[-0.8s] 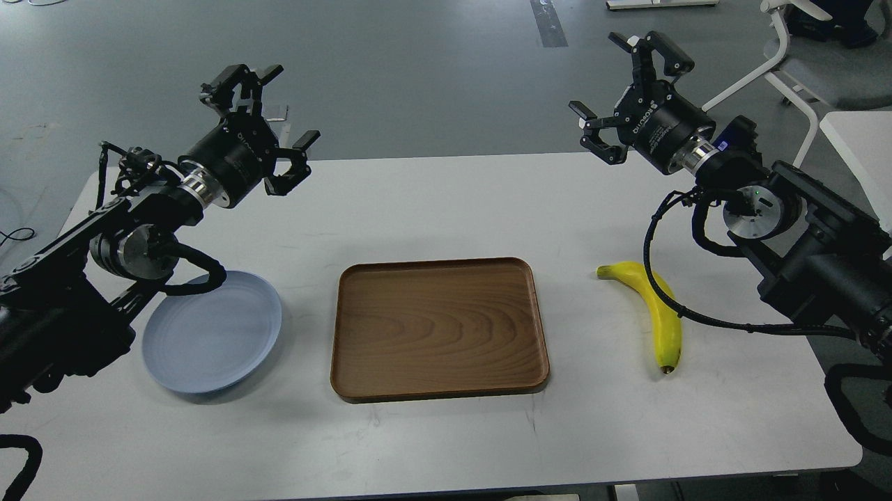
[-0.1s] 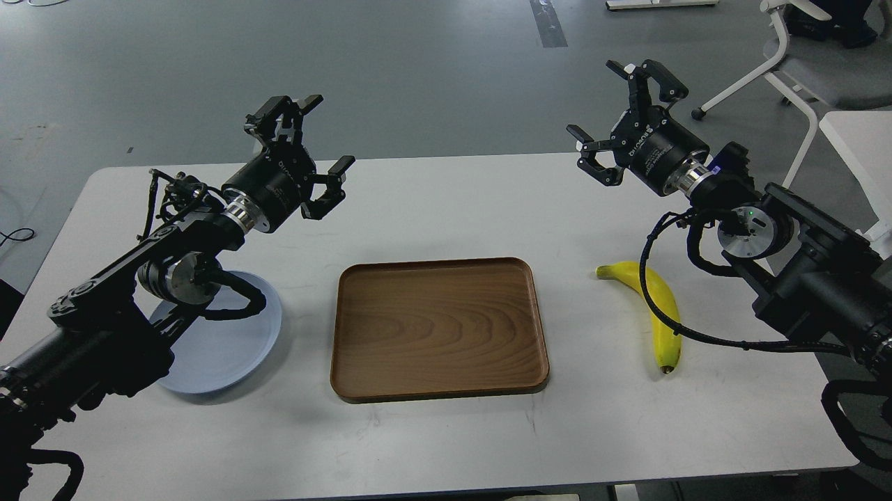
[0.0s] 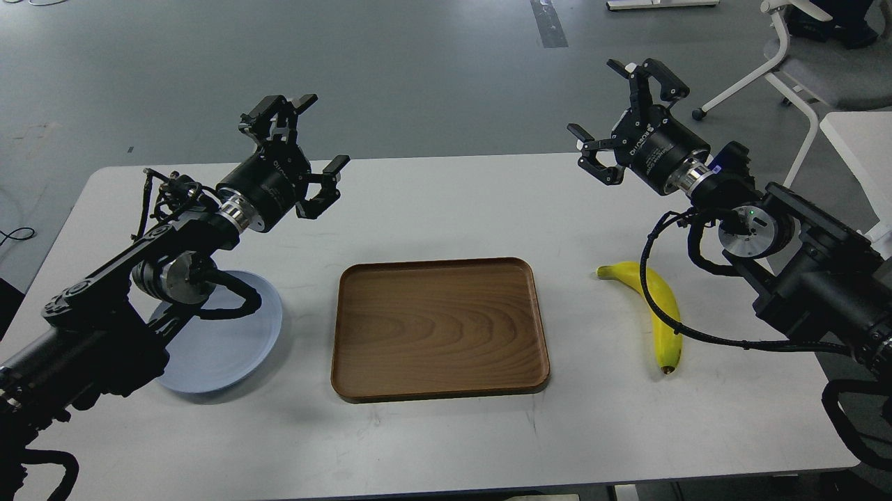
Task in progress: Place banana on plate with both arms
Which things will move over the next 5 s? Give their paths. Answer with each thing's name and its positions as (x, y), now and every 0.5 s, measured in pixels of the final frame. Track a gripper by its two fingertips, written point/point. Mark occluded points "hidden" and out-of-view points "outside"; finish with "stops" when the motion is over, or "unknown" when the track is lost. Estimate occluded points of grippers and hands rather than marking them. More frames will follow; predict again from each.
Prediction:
light blue plate: (212, 331) (212, 331) (212, 331) (212, 331) (212, 331) (212, 331) (212, 332) (212, 332) (210, 332) (273, 286) (378, 272)
robot's left gripper: (308, 94)/(341, 148) (292, 86)/(327, 141) (284, 86)/(320, 141) (255, 63)/(292, 118) (233, 172)/(193, 174) (166, 292)/(121, 292) (169, 315)/(125, 316) (156, 333)/(136, 334) (150, 327)/(150, 327) (186, 240)/(186, 240) (356, 241)/(356, 241)
robot's right gripper: (615, 61)/(576, 119) (618, 58)/(579, 117) (616, 55)/(577, 114) (616, 54)/(577, 113) (616, 59)/(577, 118) (608, 65)/(571, 124) (612, 66)/(574, 125) (612, 67)/(575, 125) (614, 69)/(578, 127) (618, 68)/(581, 126) (640, 63)/(601, 121)

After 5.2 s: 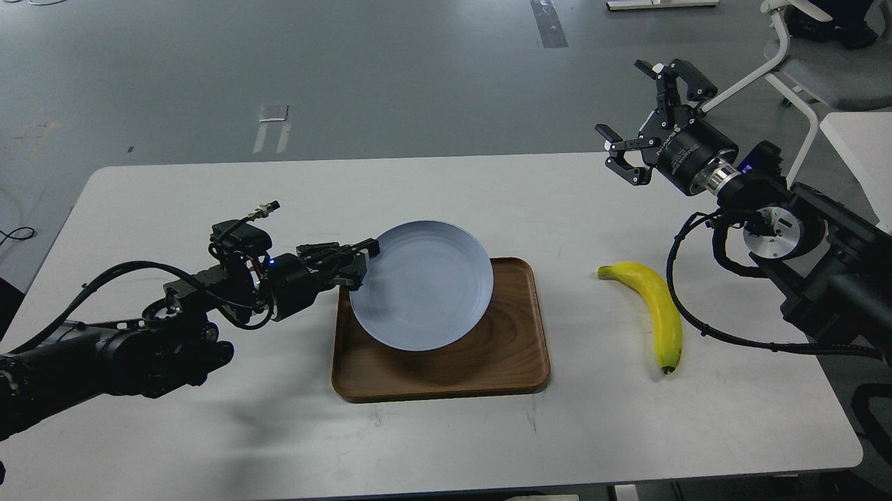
light blue plate: (421, 285) (444, 309) (443, 314) (449, 324) stops
yellow banana: (654, 306) (654, 306) (654, 306) (654, 306) (654, 306) (654, 306) (648, 302) (617, 276) (537, 264) (465, 297) (457, 309)
robot's left gripper: (385, 246)/(385, 246) (405, 267)/(405, 267) (406, 274)/(404, 273) (427, 286)/(396, 273) (354, 67)/(331, 101) (276, 47)/(287, 107) (257, 44)/(273, 105) (245, 5)/(275, 66) (244, 26)/(272, 84) (233, 40)/(261, 97) (234, 45)/(261, 101)
robot's right gripper: (646, 61)/(607, 119) (656, 61)/(616, 120) (657, 61)/(617, 119) (659, 61)/(619, 119) (640, 102)/(649, 152) (655, 267)/(700, 255) (639, 304)/(671, 293) (627, 287)/(627, 287) (505, 257)/(505, 257) (449, 296)/(457, 287) (446, 302)/(477, 271)

